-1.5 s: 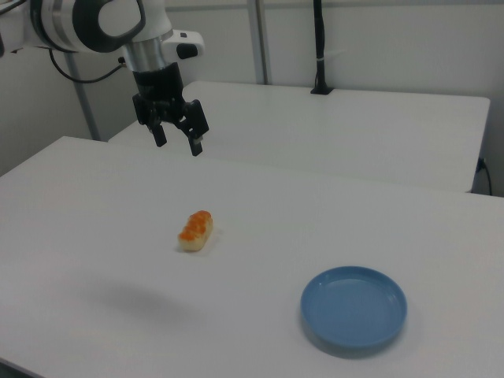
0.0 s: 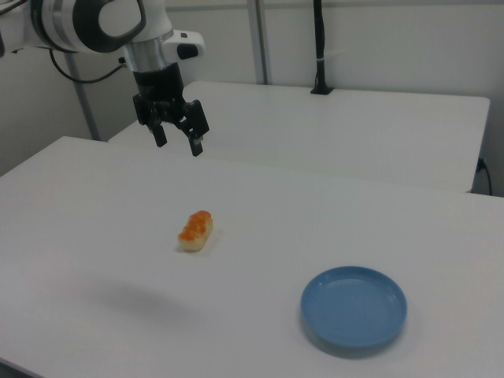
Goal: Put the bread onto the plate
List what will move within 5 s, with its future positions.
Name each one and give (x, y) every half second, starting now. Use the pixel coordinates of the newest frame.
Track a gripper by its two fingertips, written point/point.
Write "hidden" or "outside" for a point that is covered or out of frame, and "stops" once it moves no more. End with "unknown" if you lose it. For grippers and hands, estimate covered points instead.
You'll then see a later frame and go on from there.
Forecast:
orange-topped bread roll: (196, 231) (196, 231) (196, 231) (196, 231) (196, 231) (196, 231) (196, 231) (197, 231) (242, 221) (292, 236) (333, 271)
gripper: (196, 153)/(164, 146) (196, 153)/(163, 146) (195, 152)/(161, 146) (189, 160)/(155, 154) (193, 186)/(160, 182) (196, 217)/(167, 212) (203, 232)/(176, 229) (200, 233)/(186, 232) (233, 212)/(220, 210) (303, 235)/(286, 233) (348, 279)/(329, 278)

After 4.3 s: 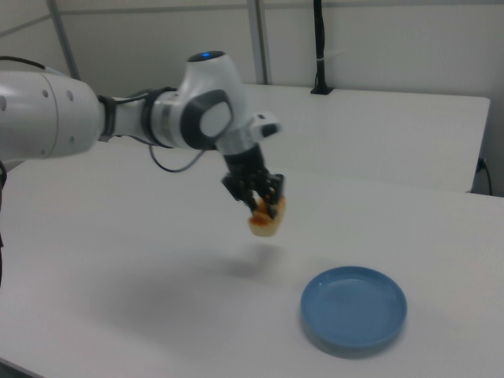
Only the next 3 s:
orange-topped bread roll: (267, 215) (320, 259) (337, 276) (345, 287) (350, 293) stops
gripper: (274, 217)/(258, 215) (329, 259)/(310, 257) (359, 294)/(338, 292) (371, 276)/(330, 270) (315, 215)/(278, 203) (221, 163)/(192, 151) (192, 153)/(161, 143)

